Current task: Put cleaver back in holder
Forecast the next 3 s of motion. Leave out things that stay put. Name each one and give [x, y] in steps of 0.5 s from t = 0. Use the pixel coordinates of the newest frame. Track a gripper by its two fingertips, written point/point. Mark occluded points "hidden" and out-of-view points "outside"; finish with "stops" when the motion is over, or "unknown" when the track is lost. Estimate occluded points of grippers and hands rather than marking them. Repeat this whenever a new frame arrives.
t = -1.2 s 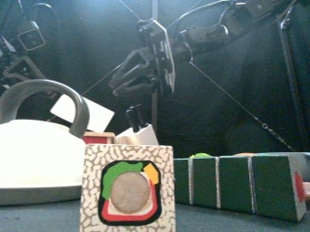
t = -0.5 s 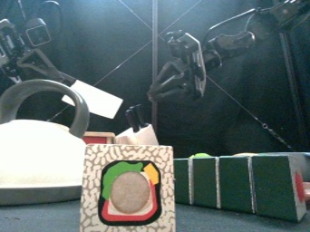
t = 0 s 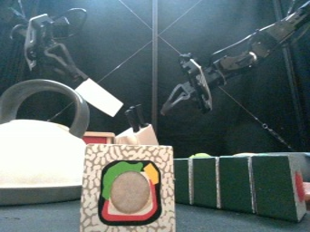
white cleaver with black handle: [94, 92] [99, 97] [104, 102] [106, 106] [108, 111] [112, 113] [116, 118]
left gripper: [80, 75]/[76, 78] [87, 78]/[82, 82] [94, 82]/[89, 86] [97, 86]/[93, 90] [99, 91]/[94, 95] [103, 93]/[98, 97] [109, 98]/[103, 102]
right gripper: [161, 112]/[163, 114] [160, 125]/[162, 127] [158, 137]/[161, 139] [158, 144]/[161, 146] [158, 145]/[161, 147] [157, 146]/[161, 148] [156, 147]/[160, 149]

